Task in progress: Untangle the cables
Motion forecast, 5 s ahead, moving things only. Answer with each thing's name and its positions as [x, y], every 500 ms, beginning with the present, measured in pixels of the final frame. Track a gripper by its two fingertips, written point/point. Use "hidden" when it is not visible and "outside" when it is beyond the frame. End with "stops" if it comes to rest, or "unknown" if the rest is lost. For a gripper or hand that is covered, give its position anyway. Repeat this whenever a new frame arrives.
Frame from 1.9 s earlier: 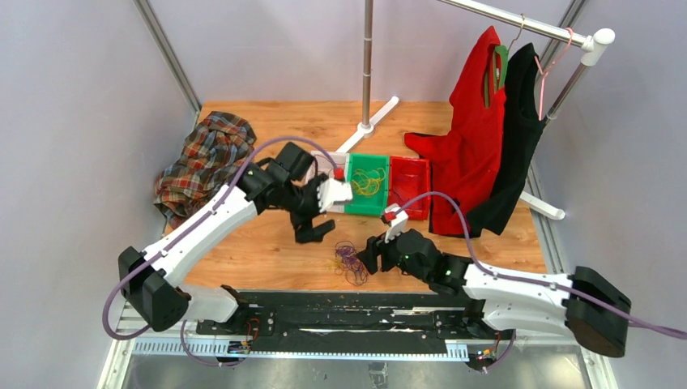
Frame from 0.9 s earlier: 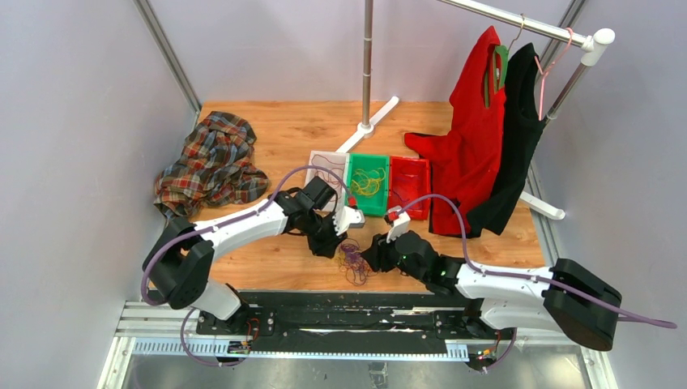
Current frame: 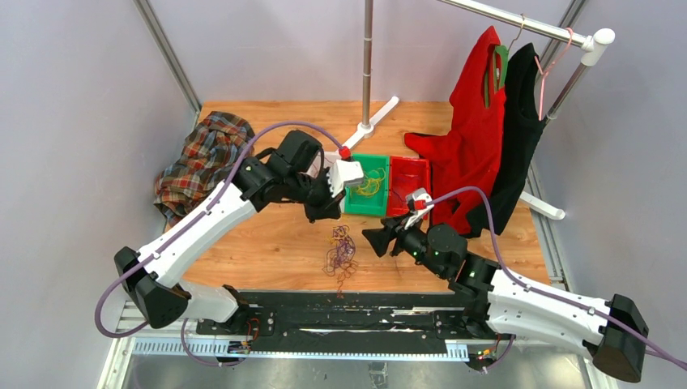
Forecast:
yellow cable: [339, 241] [342, 235] [344, 226] [348, 212] [359, 203] [368, 171] [371, 178] [372, 183] [381, 185] [383, 180] [387, 176]
purple cable: [342, 249] [344, 247] [344, 243] [343, 242] [349, 265] [332, 257] [330, 261] stops
red cable: [342, 270] [344, 270] [345, 265] [343, 254] [347, 262] [340, 245] [338, 249] stops
robot's left gripper: [340, 216]/[340, 216] [348, 204]/[348, 204] [350, 210]/[350, 210] [361, 175]/[361, 175] [356, 144]/[356, 144] [348, 118]/[348, 118] [356, 131]/[356, 131] [374, 153]/[374, 153] [391, 160]/[391, 160] [391, 152]/[391, 152] [395, 144]/[395, 144]
robot's right gripper: [364, 230]/[380, 220] [346, 214]/[362, 201] [342, 204]/[359, 195] [339, 209]/[352, 203] [349, 231]/[359, 227] [356, 239]/[367, 235] [364, 221]/[382, 214] [395, 222]/[411, 220] [407, 224]/[419, 223] [396, 216]/[416, 213] [392, 194]/[414, 191]

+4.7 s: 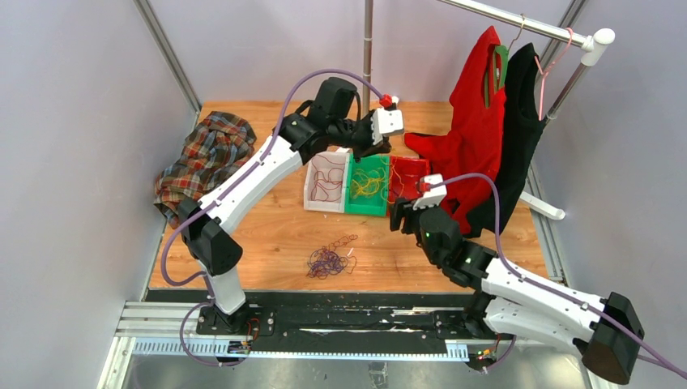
yellow cable: [383, 178] [386, 176] [383, 177] [380, 178] [379, 178] [376, 179] [368, 182] stops
robot's left gripper: [390, 150]/[390, 150] [398, 142]/[398, 142] [392, 139]/[392, 139] [378, 132]/[378, 132] [380, 130]/[380, 130] [376, 130]/[376, 130] [368, 130]/[368, 130] [355, 133]/[355, 133] [360, 144]/[360, 144] stops
robot's right gripper: [390, 204]/[412, 200] [395, 190]/[416, 188] [396, 183]/[410, 181] [389, 176]/[410, 171] [400, 165]/[405, 164] [397, 152]/[398, 152] [367, 169]/[368, 169] [355, 178]/[372, 170] [364, 180]/[381, 173] [355, 175]/[367, 169] [358, 183]/[367, 179]

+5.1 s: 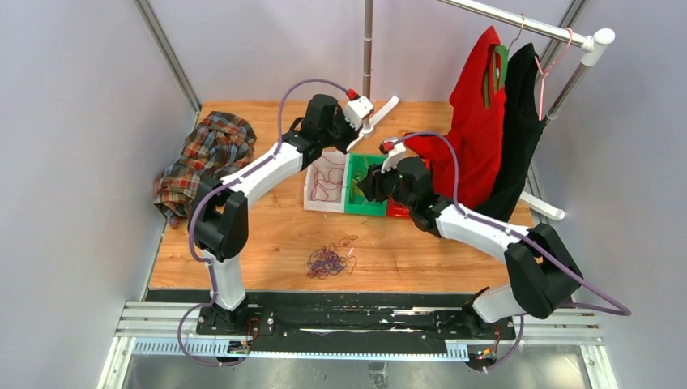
robot's left gripper: [357, 136]/[357, 136] [359, 127]/[359, 127] [360, 132]/[360, 132] [362, 138]/[362, 138] [367, 149]/[367, 149] [372, 159]/[372, 159] [362, 157]/[362, 157] [359, 149]/[359, 149] stops
robot's right gripper: [358, 184]/[367, 180] [361, 194]/[366, 193] [361, 173]/[362, 173] [362, 180]/[363, 179] [359, 176]/[378, 171] [374, 189]/[393, 184] [354, 178]/[365, 174] [362, 192]/[374, 188] [364, 218]/[374, 215] [366, 206]/[373, 204] [367, 201]/[368, 201]

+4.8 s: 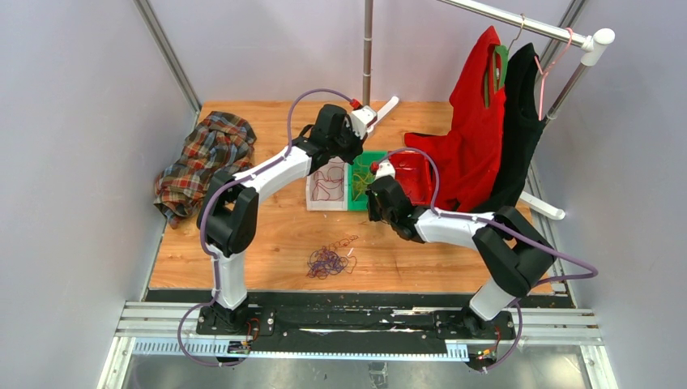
robot's left gripper: [362, 151]/[362, 151] [362, 151]/[362, 151] [362, 151]/[362, 151] [367, 157]/[367, 157] [367, 167]/[367, 167] [364, 170]/[366, 172] [360, 163]/[373, 178] [351, 138]/[369, 157] [347, 168]/[358, 180] [363, 182]/[365, 183] [363, 179]/[363, 179]
robot's right gripper: [368, 205]/[369, 205] [362, 184]/[363, 184] [361, 185]/[361, 185] [360, 180]/[375, 176] [381, 195]/[401, 192] [377, 196]/[391, 193] [380, 219]/[391, 216] [377, 207]/[378, 207] [370, 205]/[377, 202] [371, 218]/[382, 213] [375, 217]/[376, 216]

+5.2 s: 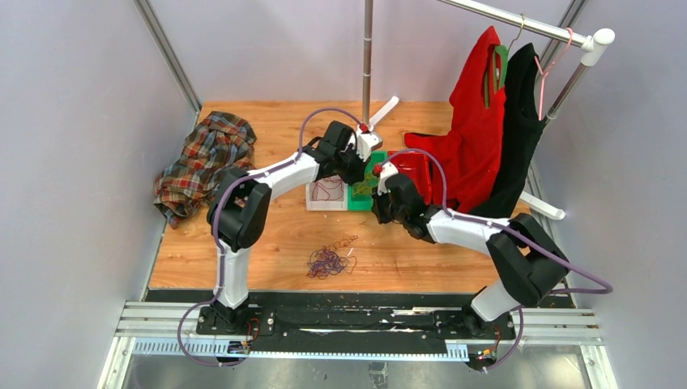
purple cable: [328, 262] [328, 262] [328, 262] [328, 262] [328, 262] [328, 262] [328, 262] [327, 258] [323, 250] [317, 243] [319, 238]
robot's left gripper: [363, 179]/[363, 179] [360, 173]/[361, 173] [348, 162]/[355, 167] [330, 136]/[350, 149] [301, 156]/[321, 172] [304, 209]/[315, 227] [313, 235]/[319, 255] [319, 246]/[320, 247] [316, 223]/[316, 223] [308, 220]/[308, 220] [307, 223]/[307, 223]
robot's right gripper: [373, 209]/[373, 209] [360, 187]/[360, 187] [360, 185]/[361, 185] [362, 194]/[370, 190] [359, 182]/[372, 177] [358, 176]/[379, 169] [369, 190]/[389, 182] [364, 199]/[384, 189] [327, 231]/[342, 212] [311, 227]/[327, 209] [303, 215]/[322, 198]

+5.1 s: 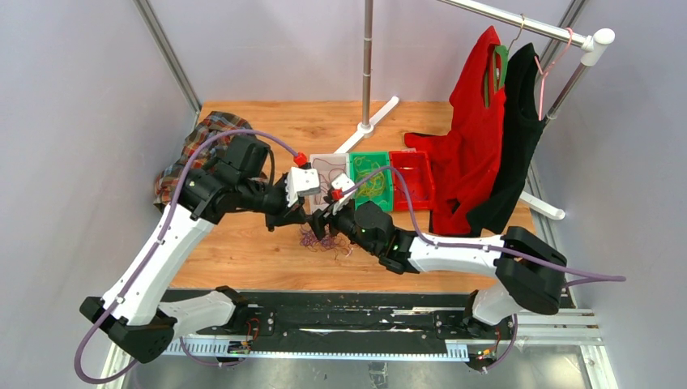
purple cable: [320, 236] [328, 230] [320, 221] [310, 198] [305, 183] [301, 177] [296, 165] [294, 153] [284, 151] [265, 157] [260, 153]
red cable: [326, 243] [337, 247] [329, 265] [317, 255] [312, 243] [311, 240] [310, 241] [310, 243] [306, 242] [297, 237] [296, 236]
robot's left gripper: [307, 221]/[307, 221] [305, 198]/[305, 198] [297, 151]/[297, 151] [292, 114]/[292, 114] [299, 123]/[299, 123] [290, 113]/[290, 113] [265, 71]/[265, 71] outside outside outside outside
robot's right gripper: [304, 215]/[322, 198] [321, 227]/[341, 213] [341, 242]/[359, 230] [344, 237]/[363, 223] [301, 213]/[318, 192] [298, 224]/[310, 210] [319, 240]/[330, 228] [338, 249]/[351, 237] [348, 248]/[366, 233] [317, 219]/[336, 197] [280, 213]/[295, 192]

